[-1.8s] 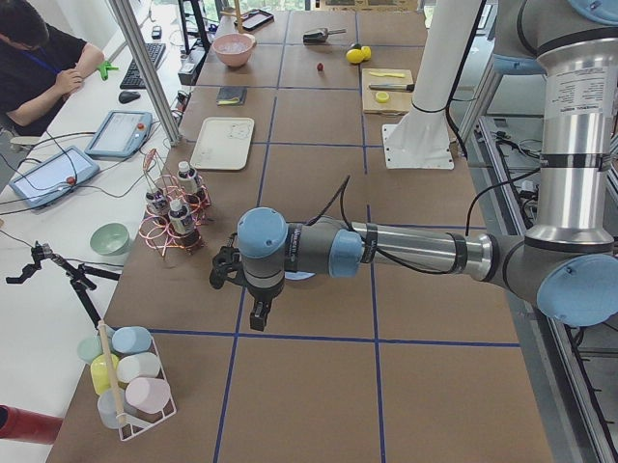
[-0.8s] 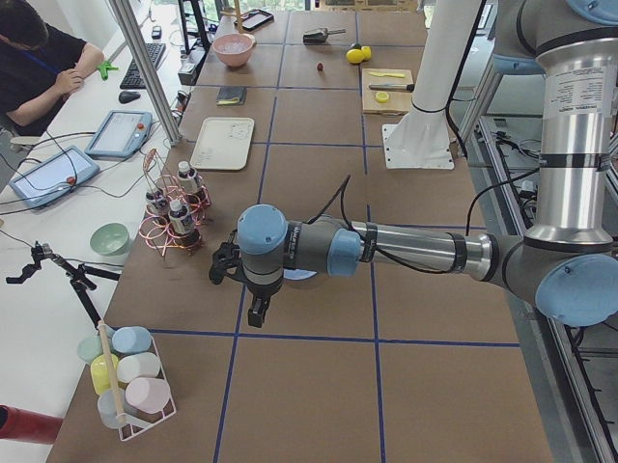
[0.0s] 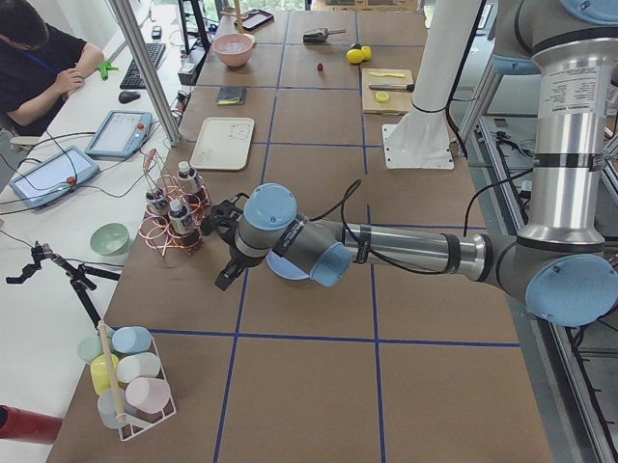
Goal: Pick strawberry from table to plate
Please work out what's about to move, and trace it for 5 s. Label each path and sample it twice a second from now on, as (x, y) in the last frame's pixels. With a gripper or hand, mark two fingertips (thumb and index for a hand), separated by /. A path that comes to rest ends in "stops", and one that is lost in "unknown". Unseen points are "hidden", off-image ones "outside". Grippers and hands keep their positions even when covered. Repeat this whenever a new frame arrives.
blue plate: (294, 253) (294, 253) (294, 253) (294, 253) (294, 252) (295, 250) (290, 215) (285, 178) (294, 154) (308, 137) (312, 138)
robot's left gripper: (226, 283)/(249, 257) (243, 277)/(263, 252) (267, 284)/(275, 260) (283, 287)/(287, 266) (287, 287)/(291, 268) (290, 278)/(290, 275) (292, 261)/(293, 260) (284, 209)/(284, 208) (288, 167)/(288, 166) (308, 157)/(308, 156) (314, 158)/(314, 158)

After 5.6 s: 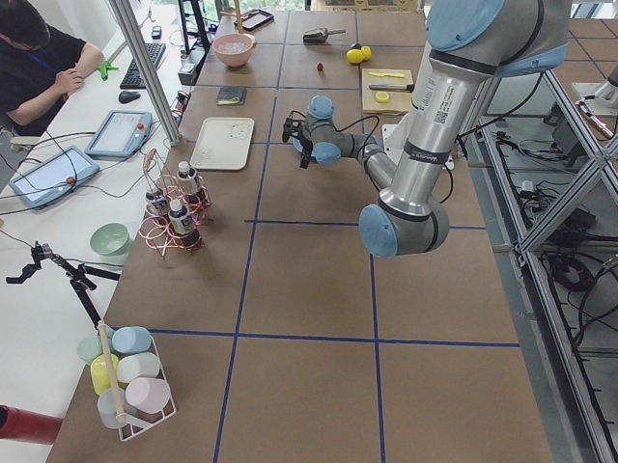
robot's left gripper: (302, 167)/(305, 151) (258, 182)/(266, 164) (221, 248)/(233, 225) (223, 310)/(237, 278) (231, 315)/(244, 282) (239, 321)/(251, 287) (245, 323)/(256, 289) stops
robot's right gripper: (309, 6)/outside (306, 5)/outside (307, 10)/(303, 6) (309, 28)/(306, 23) (314, 56)/(311, 47) (318, 68)/(316, 59) (321, 71)/(319, 63) stops

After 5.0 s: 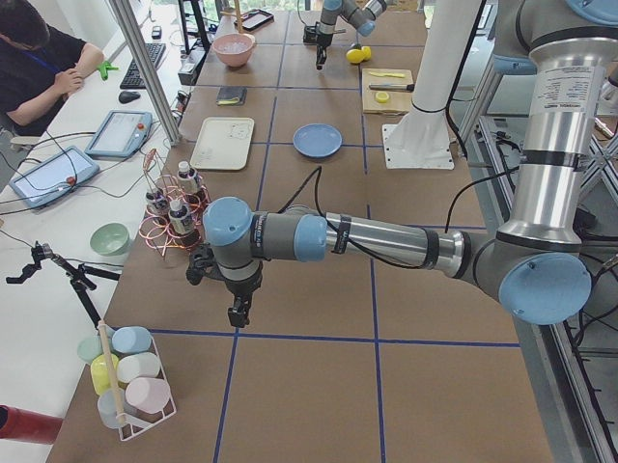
red strawberry: (320, 66) (314, 67) (307, 86) (304, 109) (307, 134) (311, 138) (314, 138) (317, 140) stops
robot's left gripper: (245, 322)/(256, 288) (260, 325)/(270, 291) (272, 322)/(282, 288) (271, 317)/(281, 284) (271, 318)/(280, 285) (271, 319)/(281, 285) (269, 323)/(279, 289) stops
robot's right gripper: (318, 70)/(317, 67) (313, 71)/(312, 68) (301, 87)/(302, 84) (300, 120)/(301, 115) (305, 141)/(306, 137) (307, 144)/(309, 139) (312, 142)/(314, 137) (317, 144)/(318, 139) (317, 145)/(319, 138) (304, 129)/(307, 116) (275, 76)/(276, 64)

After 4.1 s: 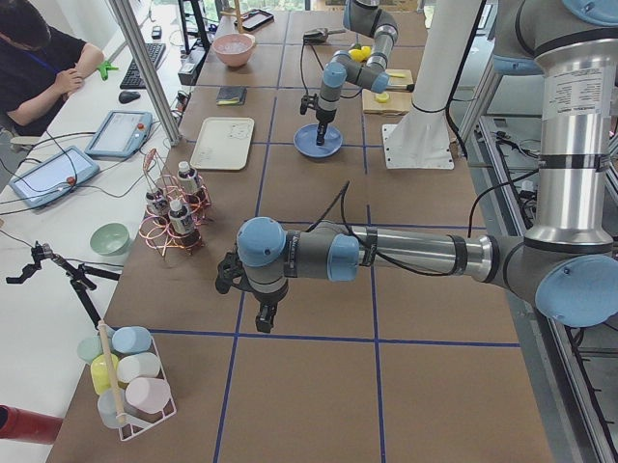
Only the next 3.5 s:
hand on the left: (78, 72)/(83, 80) (78, 72)/(83, 80) (78, 72)/(83, 80) (78, 72)/(83, 80) (78, 72)/(83, 80) (74, 68)/(79, 75) (68, 63)/(75, 68) (64, 59)/(71, 63)
robot's right gripper: (317, 146)/(319, 138) (300, 124)/(304, 111) (274, 70)/(274, 57) (281, 26)/(279, 15) (304, 15)/(305, 4) (309, 16)/(310, 6) stops

